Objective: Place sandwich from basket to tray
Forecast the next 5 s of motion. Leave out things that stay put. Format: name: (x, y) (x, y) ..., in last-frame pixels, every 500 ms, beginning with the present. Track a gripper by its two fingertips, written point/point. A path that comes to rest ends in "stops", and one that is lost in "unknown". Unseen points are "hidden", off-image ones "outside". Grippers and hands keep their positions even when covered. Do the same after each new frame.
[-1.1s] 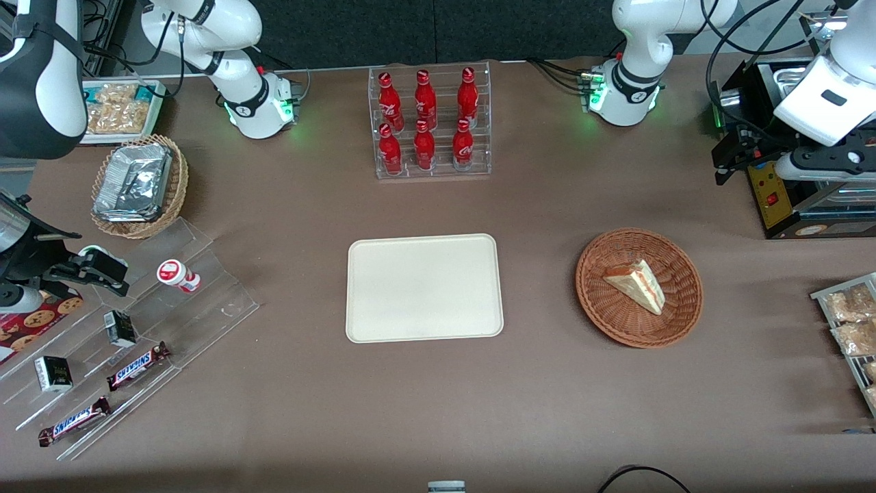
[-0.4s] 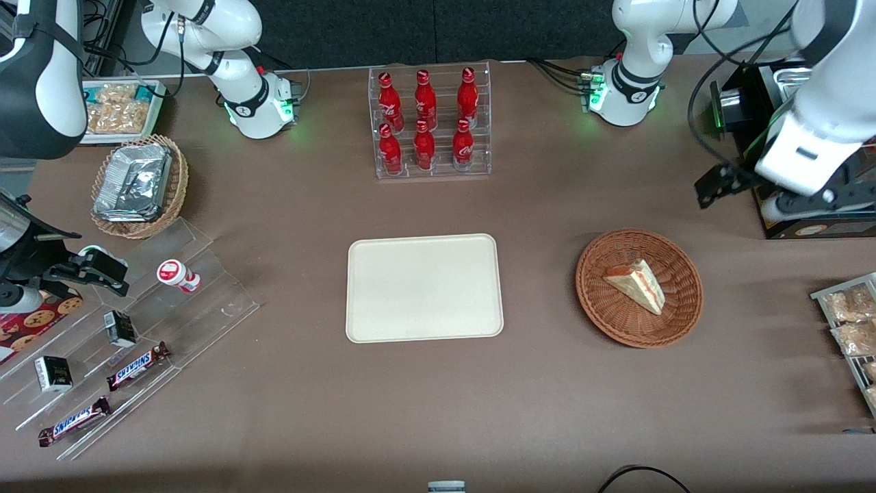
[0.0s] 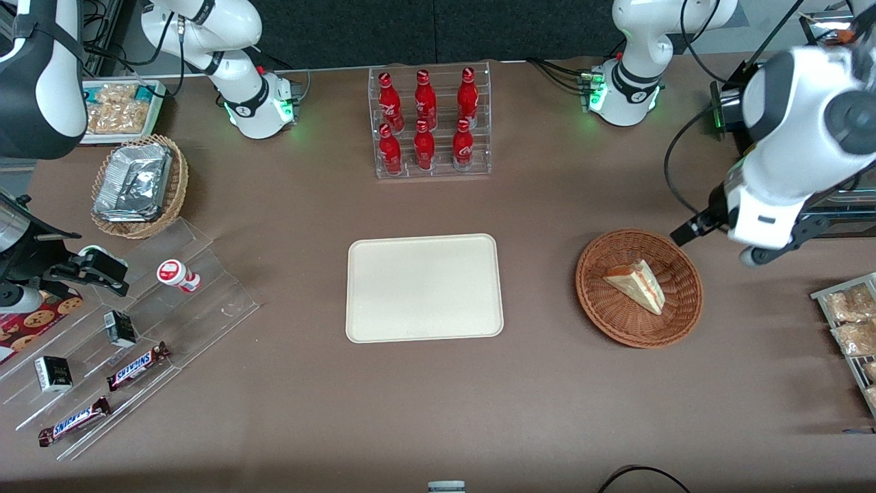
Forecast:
triangular sandwich: (637, 285) (637, 285) (637, 285) (637, 285) (634, 287) (598, 287) (532, 282) (473, 280) (434, 280) (428, 279) (421, 278)
gripper: (678, 241)/(717, 218) (651, 279)/(679, 251) (635, 288)/(658, 260) (628, 288)/(647, 262) (629, 283)/(635, 274) (607, 270)/(617, 263) (524, 251)/(535, 248) (456, 261)/(467, 260) (427, 260)/(437, 260) (416, 263)/(426, 262) (411, 268)/(433, 266)

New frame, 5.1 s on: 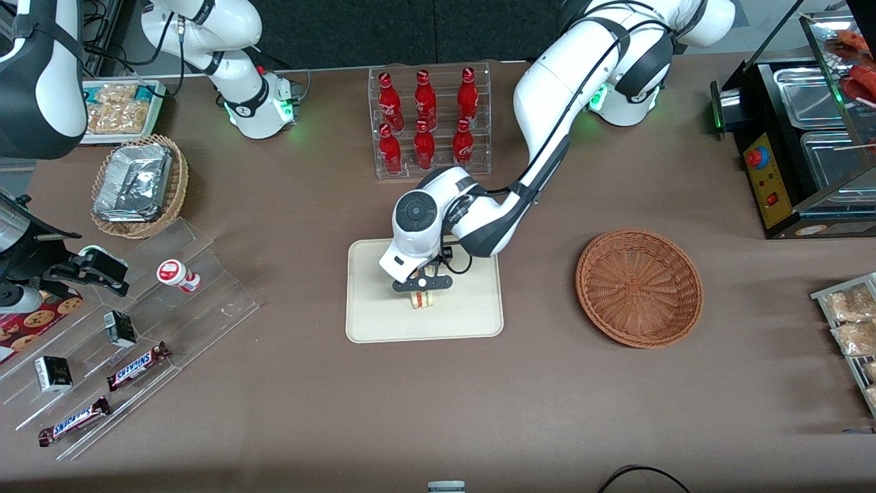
gripper: (408, 268)/(434, 266) (413, 278)/(453, 270) (478, 275)/(520, 266) (558, 265)/(600, 263) (632, 232)/(676, 235) (669, 214)/(720, 216) (683, 214)/(737, 217) (688, 217)/(744, 220) (697, 209)/(756, 213) (697, 202)/(757, 206) (705, 191)/(764, 193)

